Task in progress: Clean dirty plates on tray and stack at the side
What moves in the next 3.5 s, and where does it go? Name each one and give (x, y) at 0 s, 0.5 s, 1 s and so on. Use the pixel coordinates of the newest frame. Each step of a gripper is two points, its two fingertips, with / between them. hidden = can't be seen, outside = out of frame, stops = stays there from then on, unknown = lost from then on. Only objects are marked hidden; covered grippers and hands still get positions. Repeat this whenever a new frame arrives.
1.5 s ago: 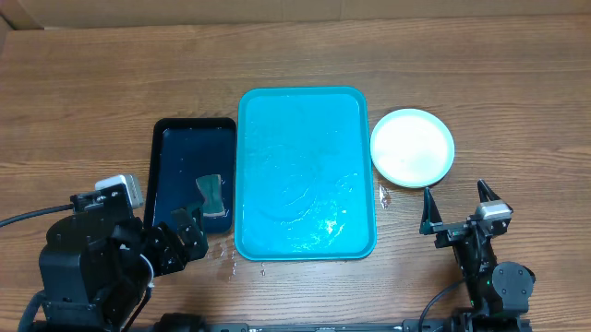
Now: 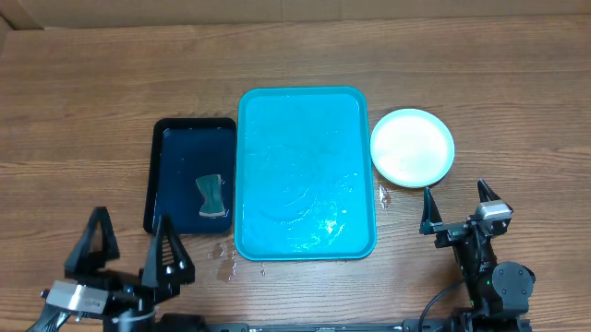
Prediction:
robot's left gripper: (101, 204)/(161, 210) (119, 184)/(172, 187) (150, 190)/(195, 183) (156, 197)/(206, 193) stops

